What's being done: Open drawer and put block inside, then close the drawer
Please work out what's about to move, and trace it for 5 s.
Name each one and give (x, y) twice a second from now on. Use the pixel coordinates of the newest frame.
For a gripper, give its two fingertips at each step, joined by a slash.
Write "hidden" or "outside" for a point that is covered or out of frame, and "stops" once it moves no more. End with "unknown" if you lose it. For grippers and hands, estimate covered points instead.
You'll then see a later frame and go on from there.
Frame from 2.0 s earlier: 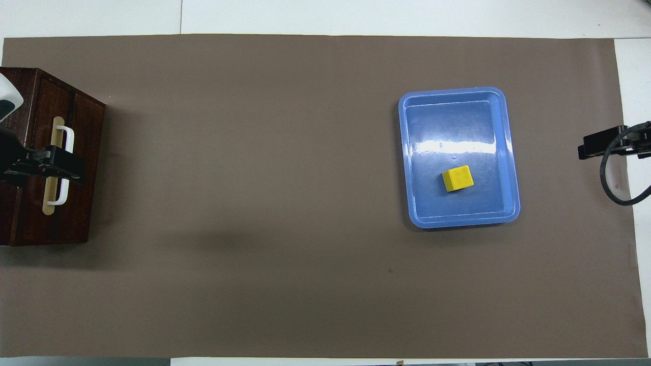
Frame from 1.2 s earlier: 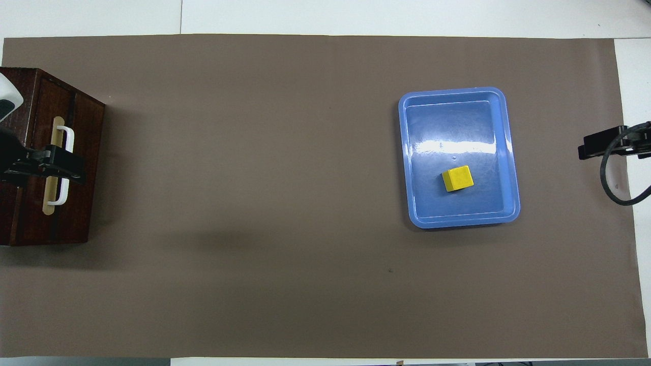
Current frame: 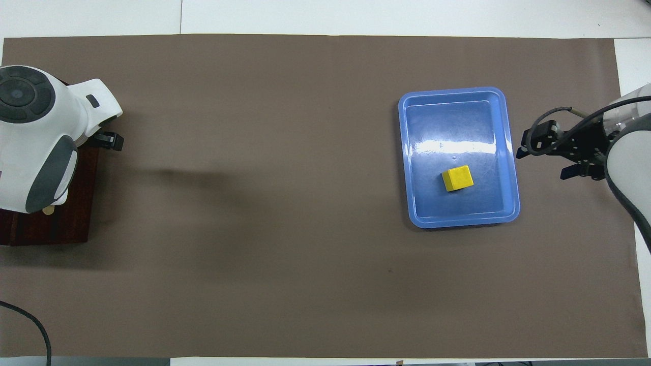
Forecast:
yellow block: (458, 179) (458, 179) (458, 179) (458, 179) (458, 179) (458, 179) (458, 179) (458, 179) (456, 182) (458, 169) (377, 134)
wooden drawer with white handle: (45, 163) (45, 163) (47, 162) (63, 161) (77, 160) stops
robot's left gripper: (108, 140)/(58, 130) (106, 148)/(59, 136) (115, 150)/(69, 143) (168, 142)/(124, 142) (187, 139)/(144, 144) (166, 115)/(119, 131) (185, 117)/(145, 144) (182, 112)/(148, 146) (182, 107)/(161, 148) (167, 99)/(156, 143) (157, 94)/(153, 139)
robot's right gripper: (562, 173)/(520, 154) (499, 174)/(475, 141) (486, 179)/(470, 145) (482, 188)/(468, 153) (476, 194)/(463, 160) (472, 197)/(459, 163) (472, 199)/(459, 166) (471, 197)/(459, 164) (463, 190)/(456, 170) (456, 162)/(450, 140) (360, 144)/(356, 120)

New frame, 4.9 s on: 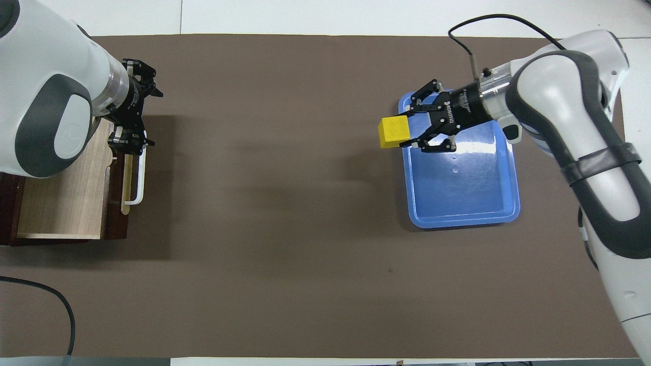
yellow block: (394, 131) (327, 143) (289, 149) (288, 149) (287, 152) (266, 149) (195, 145) (41, 146) (63, 172) (78, 178) (79, 178)
robot's left gripper: (157, 94)/(151, 138) (210, 111)/(215, 154) (260, 128)/(266, 169) (278, 136)/(283, 177) (280, 142)/(284, 166) (270, 139)/(274, 163) (183, 125)/(189, 150) (37, 138)/(37, 165) (69, 162)/(68, 188) (77, 159)/(78, 190) (108, 127)/(112, 171)
robot's right gripper: (384, 143)/(379, 119) (307, 158)/(303, 133) (297, 162)/(293, 137) (296, 162)/(292, 137) (296, 165)/(291, 141) (298, 160)/(295, 133) (340, 148)/(335, 105) (456, 150)/(423, 119) (546, 126)/(499, 124) (603, 128)/(550, 130) (645, 148)/(585, 150)

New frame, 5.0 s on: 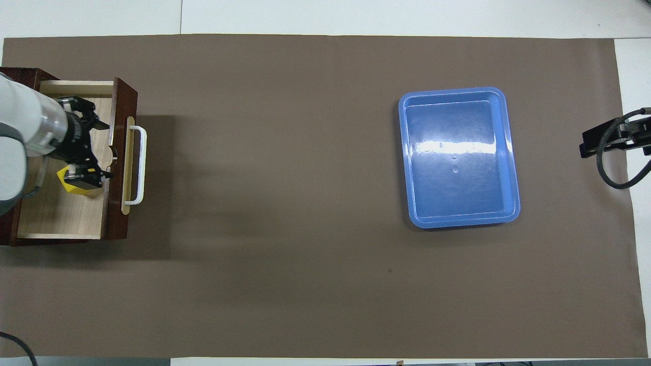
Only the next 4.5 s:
wooden drawer with white handle: (77, 160) (71, 158) (56, 159) (45, 161) stops
robot's left gripper: (109, 127)/(113, 171) (125, 137)/(128, 177) (68, 135)/(68, 176) (61, 134)/(48, 175) (68, 150)/(24, 178) (77, 177)/(20, 184) (85, 179)/(30, 179) (103, 178)/(49, 175) (98, 177)/(44, 174) (83, 174)/(29, 174)
robot's right gripper: (644, 148)/(585, 151) (621, 152)/(566, 155) (631, 155)/(575, 157) (630, 167)/(574, 169) stops

